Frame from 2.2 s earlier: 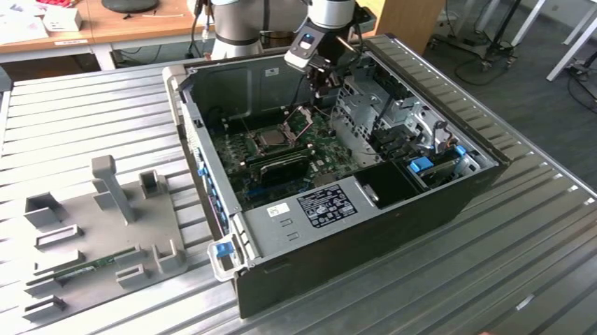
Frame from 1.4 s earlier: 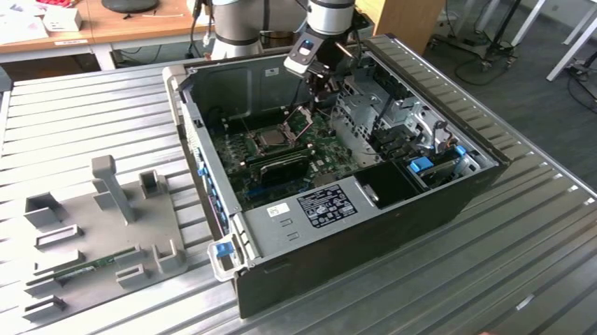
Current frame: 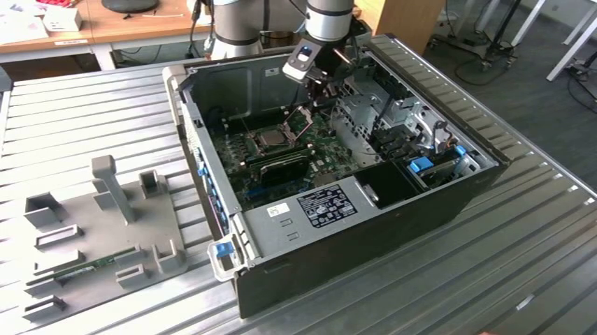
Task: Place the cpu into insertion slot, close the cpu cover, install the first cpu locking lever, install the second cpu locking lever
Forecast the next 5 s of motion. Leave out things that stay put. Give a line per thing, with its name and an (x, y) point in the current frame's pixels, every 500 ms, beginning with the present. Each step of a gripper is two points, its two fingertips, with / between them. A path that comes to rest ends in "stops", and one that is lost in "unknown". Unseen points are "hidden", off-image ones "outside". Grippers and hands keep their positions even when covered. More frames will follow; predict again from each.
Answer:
metal CPU socket cover: (298, 124) (297, 123) (295, 122) (294, 121) (292, 121) (288, 122) (281, 130) (274, 137) stops
gripper: (316, 110)/(316, 110) (314, 111)/(314, 111) (311, 111)/(311, 111) (308, 112)/(308, 112) (303, 113)/(303, 113) (298, 114)/(298, 114) (294, 115)/(294, 115) (292, 116)/(291, 116) stops

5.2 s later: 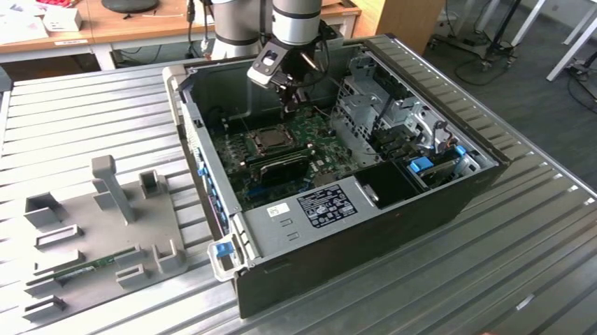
gripper: (289, 117)/(289, 117) (286, 118)/(286, 118) (283, 120)/(283, 120) (281, 122)/(281, 122) (279, 123)/(279, 123) (279, 123)/(279, 123) (279, 124)/(279, 124) (278, 125)/(278, 125) (275, 127)/(275, 127) stops

